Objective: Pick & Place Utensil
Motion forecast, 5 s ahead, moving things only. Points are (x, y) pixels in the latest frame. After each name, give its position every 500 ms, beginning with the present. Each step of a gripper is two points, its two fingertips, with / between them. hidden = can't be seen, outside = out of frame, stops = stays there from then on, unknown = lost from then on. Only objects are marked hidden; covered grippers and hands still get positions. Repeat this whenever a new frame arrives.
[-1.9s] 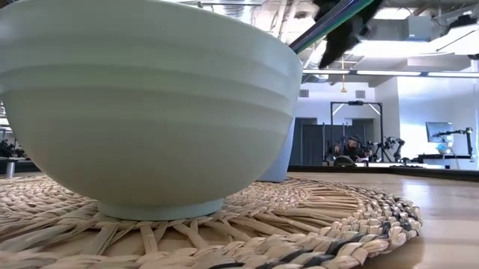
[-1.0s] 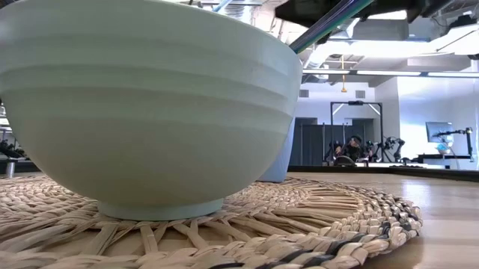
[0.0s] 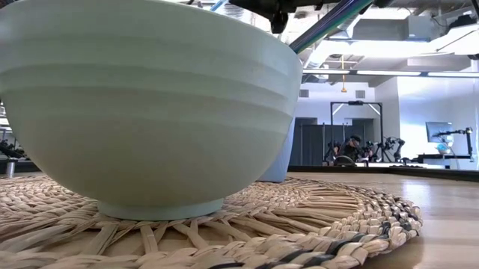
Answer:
light blue straw: (202, 19) (204, 20) (209, 25) (218, 28) (263, 36) (276, 54) (289, 72) (299, 88) (301, 92) stops
robot's left gripper: (200, 23)/(199, 22) (200, 23)/(200, 22) (200, 25)/(199, 23) (202, 27)/(198, 20) (201, 28)/(198, 21) (201, 30)/(199, 24) (201, 31)/(198, 24) (201, 31)/(198, 24) (197, 9)/(194, 2) (155, 13)/(154, 9) outside
robot's right gripper: outside outside outside outside outside outside (282, 1)/(283, 6) outside outside outside (359, 34)/(358, 37)

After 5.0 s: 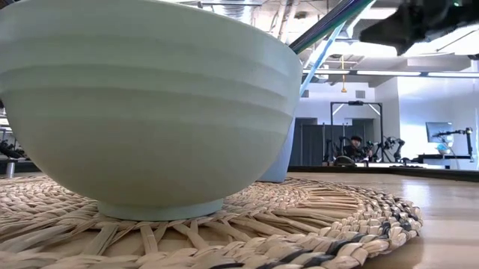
robot's left gripper: outside (130, 37)/(129, 34) (137, 66)/(136, 62) (137, 75)/(136, 72) (139, 85)/(138, 82) (139, 99)/(138, 97) (138, 111)/(137, 109) (138, 108)/(137, 106) (128, 105)/(125, 103) (128, 76)/(125, 73) (126, 76)/(121, 72)
robot's right gripper: (359, 34)/(358, 37) (382, 49)/(380, 52) (371, 58)/(370, 62) (367, 70)/(366, 74) stops

